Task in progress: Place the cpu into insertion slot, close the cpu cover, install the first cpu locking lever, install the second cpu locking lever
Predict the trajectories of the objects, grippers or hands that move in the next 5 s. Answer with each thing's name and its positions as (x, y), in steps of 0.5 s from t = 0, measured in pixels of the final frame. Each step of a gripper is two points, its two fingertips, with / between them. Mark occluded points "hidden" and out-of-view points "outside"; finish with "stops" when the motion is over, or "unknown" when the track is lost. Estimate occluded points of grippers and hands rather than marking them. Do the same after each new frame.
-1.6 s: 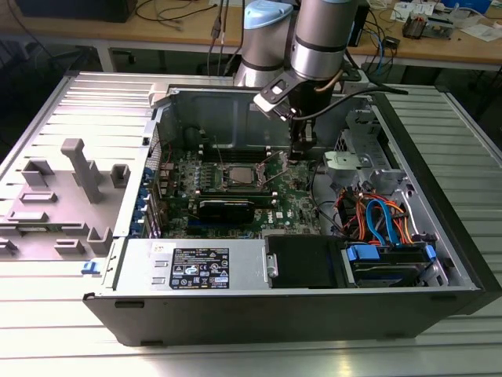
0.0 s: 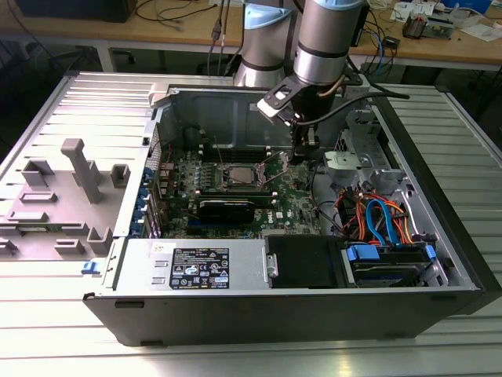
gripper: (296, 161)/(296, 161) (294, 161)/(294, 161) (292, 161)/(292, 161) (290, 161)/(290, 161) (287, 160)/(287, 160) (284, 160)/(284, 160) (279, 159)/(279, 159) stops

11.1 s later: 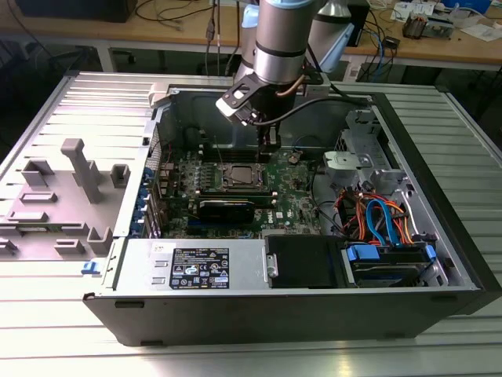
gripper: (262, 160)/(262, 159) (258, 160)/(258, 159) (248, 159)/(248, 159) (244, 159)/(244, 159) (244, 159)/(244, 159) (244, 159)/(244, 159) (244, 159)/(244, 159) (244, 159)/(244, 159) (244, 159)/(244, 159) (244, 157)/(244, 156) (245, 154)/(245, 153)

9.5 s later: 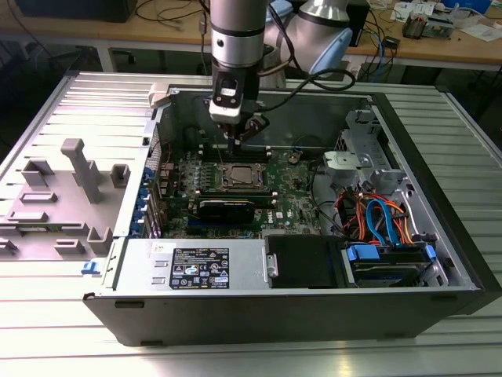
gripper: (235, 151)/(235, 151) (228, 151)/(228, 150) (224, 150)/(224, 150) (224, 150)/(224, 150) (224, 150)/(224, 150) (224, 150)/(224, 150) (218, 150)/(217, 150) (213, 150)/(212, 150) (213, 150)/(213, 150) (213, 150)/(213, 150) (207, 150)/(207, 150)

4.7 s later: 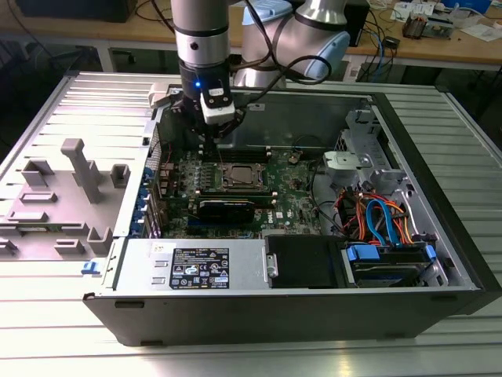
gripper: (212, 150)/(211, 150) (207, 150)/(206, 150) (206, 149)/(206, 149) (207, 147)/(206, 147) (207, 146)/(207, 146) (207, 144)/(207, 144) stops

